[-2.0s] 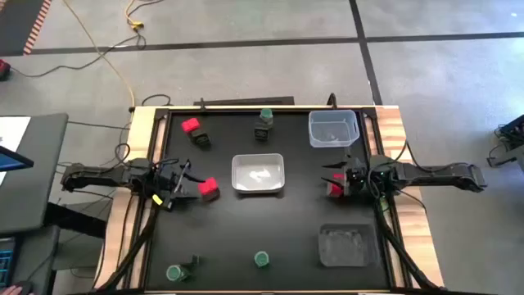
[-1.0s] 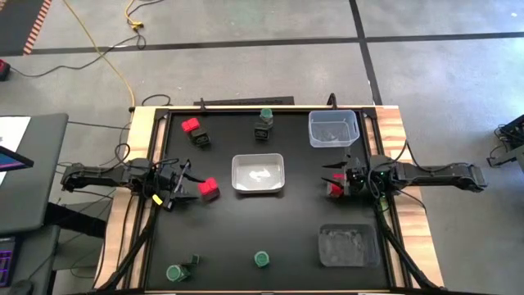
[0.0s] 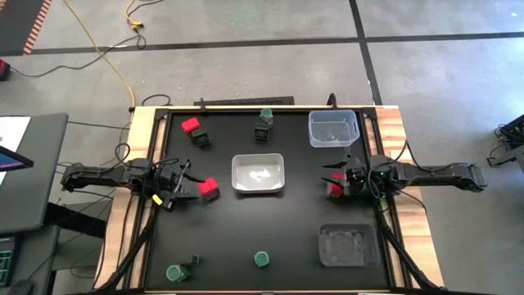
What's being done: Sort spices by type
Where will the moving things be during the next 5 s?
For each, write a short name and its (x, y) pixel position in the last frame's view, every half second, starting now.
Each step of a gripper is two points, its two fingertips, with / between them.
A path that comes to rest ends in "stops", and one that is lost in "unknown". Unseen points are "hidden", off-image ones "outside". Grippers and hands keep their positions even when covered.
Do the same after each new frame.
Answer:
robot's right gripper: (322, 178)/(322, 166) (322, 178)/(322, 166) (322, 178)/(322, 166) (322, 178)/(322, 166) (322, 178)/(322, 166) (322, 178)/(322, 165) (331, 153)/(335, 140) (345, 139)/(351, 127) (363, 155)/(370, 144) (363, 172)/(369, 161) (357, 183)/(361, 171)

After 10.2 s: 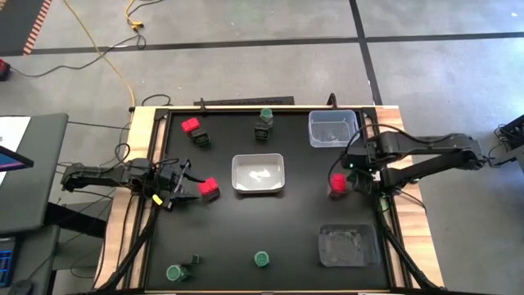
small black spice bottle: (360, 184) (353, 154) (342, 134) (333, 126) (327, 126) (326, 126) stops
robot's right gripper: (357, 176)/(359, 168) (342, 143)/(343, 134) (330, 121)/(330, 113) (325, 122)/(325, 114) (321, 125)/(321, 118) (321, 125)/(321, 117) (322, 124)/(322, 115) (323, 124)/(323, 115) (323, 118)/(324, 109) (326, 128)/(330, 121) (325, 129)/(331, 123)

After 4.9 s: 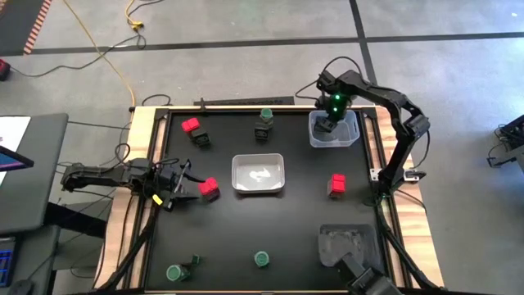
robot's left gripper: (205, 185)/(200, 199) (205, 185)/(200, 199) (205, 185)/(200, 199) (205, 185)/(200, 199) (205, 185)/(200, 199) (205, 185)/(200, 199) (205, 185)/(200, 199) (205, 185)/(200, 199) (206, 183)/(201, 197) (206, 176)/(202, 191) (196, 149)/(199, 161)
robot's right gripper: (327, 131)/(332, 125) (328, 125)/(334, 119) (329, 125)/(336, 119) (329, 109)/(336, 102) (325, 115)/(332, 109) (323, 134)/(329, 128) (315, 139)/(324, 130) (313, 140)/(324, 127) (312, 139)/(325, 128) (310, 139)/(325, 131) (310, 143)/(323, 134)

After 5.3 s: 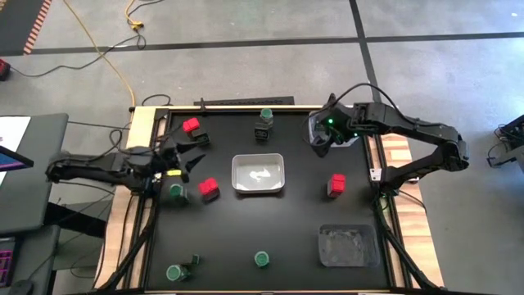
robot's left gripper: (201, 143)/(206, 153) (214, 139)/(220, 150) (216, 141)/(224, 149) (186, 164)/(198, 166) (168, 185)/(182, 186) (168, 184)/(181, 185) (167, 181)/(181, 182) (172, 179)/(189, 181) (170, 181)/(187, 182) (171, 190)/(188, 191) (172, 194)/(188, 195)
robot's right gripper: (313, 145)/(325, 134) (326, 157)/(336, 141) (322, 175)/(330, 160) (320, 178)/(327, 163) stops

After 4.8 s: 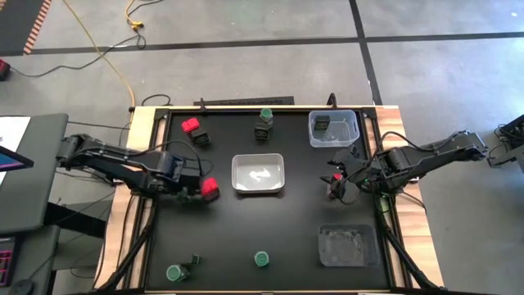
green-lidded spice jar: (185, 196) (185, 196) (185, 196) (185, 195) hidden (232, 149) (248, 161) (248, 168) stops
robot's left gripper: (173, 193)/(189, 194) (172, 195)/(188, 196) (177, 196)/(188, 196) (176, 191)/(187, 191) (197, 152)/(205, 154) (236, 128)/(240, 137) (253, 153)/(252, 164) (248, 162)/(247, 171) (248, 158)/(248, 169) (249, 158)/(249, 170) (253, 158)/(252, 169)

